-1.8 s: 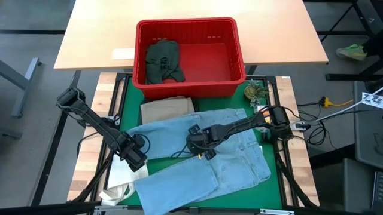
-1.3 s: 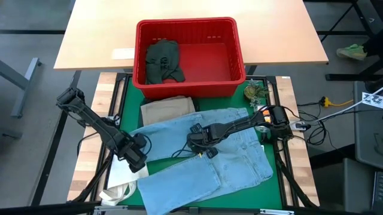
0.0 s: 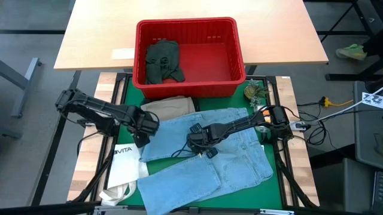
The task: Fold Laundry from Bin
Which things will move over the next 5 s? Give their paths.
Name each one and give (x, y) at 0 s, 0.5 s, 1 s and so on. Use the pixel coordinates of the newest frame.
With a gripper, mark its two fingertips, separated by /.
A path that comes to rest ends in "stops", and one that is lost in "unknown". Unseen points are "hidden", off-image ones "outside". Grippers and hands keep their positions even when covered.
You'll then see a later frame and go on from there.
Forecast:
left gripper: (142, 142)/(138, 137) (141, 142)/(138, 138) (140, 142)/(138, 139) (140, 135)/(138, 133) (139, 131)/(138, 129) (139, 131)/(138, 129) (139, 131)/(138, 129) (139, 132)/(137, 129) (139, 133)/(135, 129) (139, 134)/(134, 130) (139, 141)/(133, 138)
right gripper: (201, 157)/(199, 155) (201, 157)/(199, 155) (201, 157)/(199, 155) (200, 157)/(199, 155) (199, 155)/(196, 150) (190, 162)/(186, 152) (180, 169)/(176, 156) (177, 167)/(173, 156) (176, 163)/(173, 155) (175, 159)/(172, 154) (175, 159)/(173, 154)

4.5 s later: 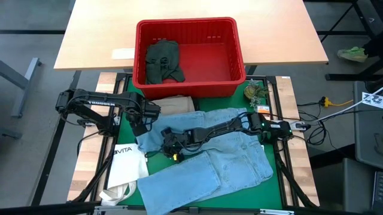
left gripper: (139, 134)/(134, 130) (139, 141)/(133, 138) (138, 147)/(132, 147) (137, 151)/(130, 153) (136, 153)/(128, 155) (138, 152)/(130, 155) (136, 148)/(130, 153) stops
right gripper: (175, 159)/(172, 154) (175, 159)/(173, 154) (176, 158)/(174, 154) (177, 157)/(175, 153) (177, 157)/(175, 153) (177, 157)/(175, 153) (175, 153)/(174, 150) (176, 146)/(174, 142) (177, 139)/(176, 134) (181, 154)/(178, 148) (187, 163)/(184, 156)

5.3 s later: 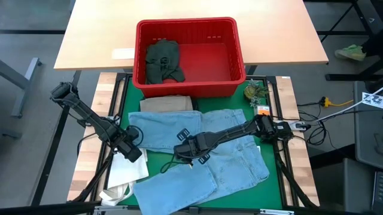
left gripper: (138, 148)/(130, 152) (135, 148)/(127, 153) (135, 149)/(127, 153) (138, 145)/(132, 151) (139, 134)/(135, 143) (137, 130)/(134, 139) (138, 127)/(135, 136) (143, 129)/(139, 137) (148, 126)/(145, 134) (146, 125)/(142, 132) (140, 127)/(135, 133)
right gripper: (191, 168)/(188, 161) (194, 167)/(192, 162) (196, 164)/(194, 159) (196, 164)/(194, 159) (196, 164)/(194, 159) (194, 162)/(191, 158) (197, 155)/(194, 151) (192, 143)/(190, 139) (191, 138)/(189, 134) stops

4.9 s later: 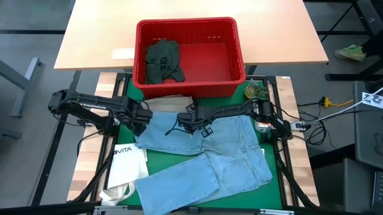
left gripper: (140, 126)/(135, 133) (140, 129)/(136, 136) (134, 126)/(130, 134) (135, 126)/(131, 134) (136, 127)/(133, 135) (138, 130)/(136, 136) (137, 133)/(136, 135) (136, 132)/(135, 134) (142, 133)/(141, 134) (167, 132)/(165, 134) (192, 132)/(190, 134)
right gripper: (191, 137)/(190, 134) (191, 137)/(190, 134) (191, 137)/(190, 134) (191, 137)/(190, 134) (191, 137)/(190, 134) (191, 137)/(190, 134) (191, 137)/(190, 134) (196, 136)/(194, 131) (217, 159)/(211, 149) (228, 157)/(222, 145) (240, 154)/(234, 141)

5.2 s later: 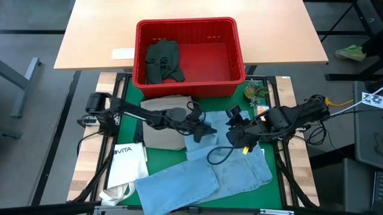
left gripper: (202, 132)/(200, 134) (214, 130)/(213, 132) (229, 131)/(228, 132) (235, 128)/(233, 131) (235, 124)/(232, 129) (236, 123)/(232, 127) (230, 128)/(226, 133) (226, 126)/(222, 133) (222, 126)/(217, 133) (215, 134)/(209, 140) (205, 147)/(198, 151)
right gripper: (245, 153)/(238, 140) (245, 153)/(238, 139) (244, 151)/(239, 138) (245, 150)/(240, 138) (246, 149)/(241, 138) (250, 164)/(244, 153) (246, 164)/(241, 155) (243, 162)/(238, 153) (244, 163)/(239, 153) (243, 161)/(239, 152) (238, 160)/(234, 150)

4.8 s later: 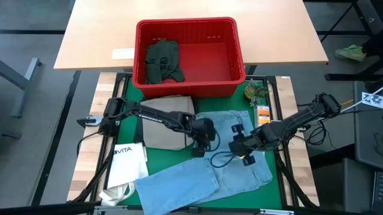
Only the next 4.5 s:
left gripper: (207, 144)/(200, 149) (203, 150)/(196, 155) (204, 154)/(197, 157) (205, 158)/(197, 160) (202, 160)/(195, 163) (202, 162)/(194, 164) (202, 158)/(195, 161) (201, 162)/(194, 165) (201, 167)/(194, 170) (201, 167)/(194, 170)
right gripper: (241, 159)/(236, 149) (235, 162)/(230, 152) (233, 161)/(229, 152) (232, 160)/(228, 151) (233, 158)/(229, 149) (235, 162)/(230, 153) (234, 161)/(230, 152) (237, 167)/(232, 158) (238, 171)/(233, 162) (240, 171)/(235, 162)

